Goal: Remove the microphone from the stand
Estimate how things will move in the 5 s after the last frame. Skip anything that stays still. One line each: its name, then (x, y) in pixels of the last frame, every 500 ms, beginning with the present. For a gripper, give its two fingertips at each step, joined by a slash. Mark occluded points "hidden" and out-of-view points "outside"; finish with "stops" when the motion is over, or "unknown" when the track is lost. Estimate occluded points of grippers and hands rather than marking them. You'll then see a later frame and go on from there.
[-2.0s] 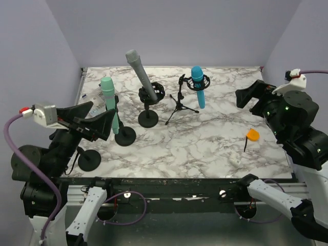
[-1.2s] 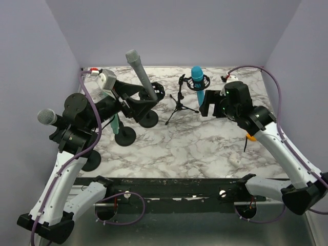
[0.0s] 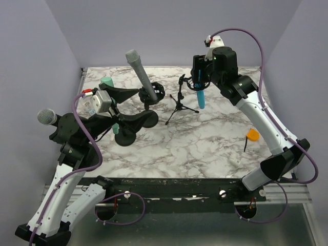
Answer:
blue microphone: (199, 86) (199, 86) (195, 81) (199, 63) hidden hidden (240, 96) (241, 95) (240, 95) (239, 94) (238, 93)
robot's left gripper: (139, 89)/(153, 110) (141, 90)/(154, 110) (142, 89)/(155, 109) (142, 89)/(155, 109) (142, 89)/(155, 109) (142, 89)/(155, 109) (143, 90)/(156, 110) (145, 90)/(158, 109) (146, 90)/(158, 109) stops
robot's right gripper: (192, 72)/(205, 69) (189, 74)/(201, 71) (189, 69)/(199, 66) (195, 46)/(206, 44) (229, 43)/(242, 45) (251, 60)/(261, 62) (241, 75)/(249, 76) (242, 79)/(250, 81) (243, 82)/(249, 84) (236, 81)/(251, 84) (240, 71)/(255, 78)

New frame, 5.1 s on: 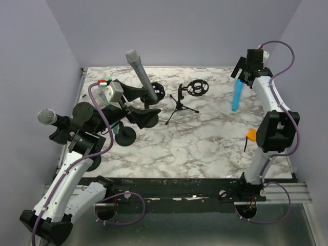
grey microphone: (141, 74) (141, 74) (141, 74) (141, 74) (141, 74) (142, 66) (172, 59) (221, 74) (236, 91) (230, 93) (229, 93)
robot's left gripper: (148, 90)/(160, 108) (140, 89)/(154, 108) (124, 85)/(143, 99) (106, 87)/(129, 97) (103, 87)/(127, 96) (102, 86)/(126, 95) (102, 86)/(126, 95) (105, 86)/(128, 95) (108, 86)/(130, 95) stops
robot's right gripper: (236, 76)/(252, 83) (223, 82)/(239, 88) (175, 76)/(190, 75) (134, 84)/(150, 78) (135, 80)/(150, 74) (138, 78)/(145, 75) (150, 58)/(158, 56) (218, 77)/(226, 79) (240, 88)/(247, 91) (230, 91)/(237, 93) (225, 93)/(231, 94)

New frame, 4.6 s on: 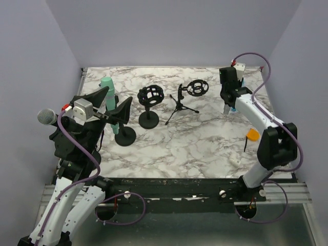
grey microphone: (230, 94) (229, 93) (227, 91) (225, 90) (223, 89) (220, 89) (217, 88) (215, 88) stops
robot's right gripper: (229, 91)/(235, 92) (225, 94)/(231, 95) (225, 93)/(231, 94) (220, 91)/(233, 93) (223, 76)/(239, 81) (186, 65)/(200, 69) (154, 78)/(163, 81) (145, 83)/(152, 85) (143, 87)/(150, 89) (143, 90)/(151, 92) (149, 78)/(157, 81)

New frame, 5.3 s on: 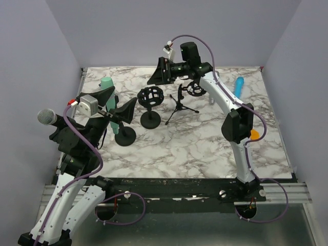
black round-base stand with shock mount: (150, 108) (150, 109) (150, 108) (150, 109) (150, 111) (149, 112) stops
robot's left gripper: (115, 86)/(135, 96) (115, 86)/(135, 96) (115, 86)/(135, 96) (114, 86)/(135, 96) (114, 86)/(135, 96) (114, 86)/(135, 96) (116, 86)/(136, 96) (109, 87)/(130, 96) (89, 102)/(112, 100) (93, 98)/(114, 95) (106, 97)/(115, 98)
robot's right gripper: (147, 84)/(154, 85) (146, 88)/(153, 89) (146, 87)/(152, 88) (146, 89)/(151, 89) (146, 94)/(151, 94) (146, 100)/(152, 99) (145, 91)/(154, 91) (154, 77)/(169, 79) (141, 107)/(157, 105) (161, 97)/(178, 95) (161, 101)/(178, 96)

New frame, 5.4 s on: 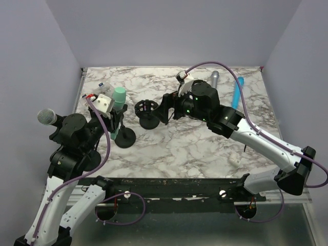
mint green microphone: (117, 112) (125, 126) (129, 129) (129, 130) (129, 130) (128, 128) (127, 124) stops
black round-base stand with clip: (124, 129) (132, 146) (132, 148) (132, 148) (132, 148) (133, 146) (134, 142) stops
robot's left gripper: (117, 107)/(122, 109) (127, 122)/(132, 127) (131, 125)/(134, 131) (131, 125)/(135, 130) (131, 125)/(135, 130) (130, 125)/(134, 130) (129, 120)/(133, 125) (127, 118)/(132, 123) stops
robot's right gripper: (152, 112)/(166, 105) (145, 128)/(151, 113) (142, 139)/(141, 119) (138, 137)/(135, 120) (136, 136)/(133, 125) (135, 133)/(134, 125) (135, 128)/(134, 121) (135, 129)/(135, 117) (136, 135)/(136, 116) (135, 136)/(133, 119) (133, 131)/(132, 125)

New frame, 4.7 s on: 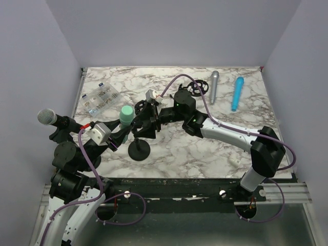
mint green microphone: (125, 124) (125, 124) (94, 113) (71, 113) (84, 115) (92, 101) (93, 102) (81, 111) (87, 113) (86, 112) (84, 113)
black round-base stand with clip: (136, 141) (135, 143) (135, 143) (134, 139) (134, 133) stops
robot's left gripper: (126, 120)/(131, 124) (126, 120)/(130, 125) (94, 110)/(101, 113) (67, 110)/(74, 111) (83, 112)/(90, 114) (92, 98)/(98, 101) (93, 99)/(100, 102) (80, 107)/(88, 110) (86, 109)/(93, 112) stops
robot's right gripper: (134, 136)/(132, 123) (132, 129)/(132, 127) (131, 128)/(131, 124) (130, 120)/(131, 115) (130, 121)/(134, 109) (134, 112)/(145, 105) (129, 106)/(142, 104) (127, 108)/(141, 107) (128, 109)/(140, 109) (127, 111)/(136, 111) (127, 113)/(136, 112)

